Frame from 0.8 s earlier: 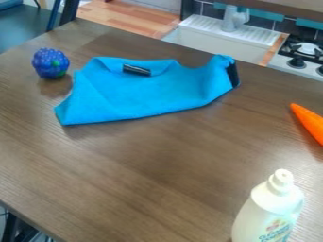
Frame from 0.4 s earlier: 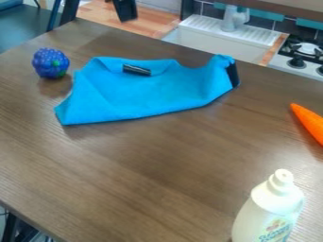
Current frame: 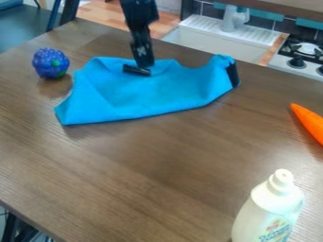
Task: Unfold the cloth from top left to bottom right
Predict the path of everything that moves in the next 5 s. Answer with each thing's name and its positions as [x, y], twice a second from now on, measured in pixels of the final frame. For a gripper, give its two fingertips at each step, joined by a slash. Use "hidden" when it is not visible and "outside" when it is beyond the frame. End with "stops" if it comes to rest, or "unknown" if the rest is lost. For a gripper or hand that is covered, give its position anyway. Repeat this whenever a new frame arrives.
blue cloth: [143, 90] [143, 90] [142, 90] [142, 90] [141, 90] [140, 87] [141, 81] [148, 91] [152, 102] [155, 107] [158, 113]
black robot gripper: [146, 67]/[142, 56] [149, 68]/[145, 57] [149, 70]/[145, 60] [143, 75]/[141, 67] [138, 80]/[136, 73] [137, 67]/[135, 61] [145, 52]/[143, 46] [152, 99]/[151, 93] [150, 124]/[150, 118] [159, 138]/[158, 132] [173, 149]/[171, 142]

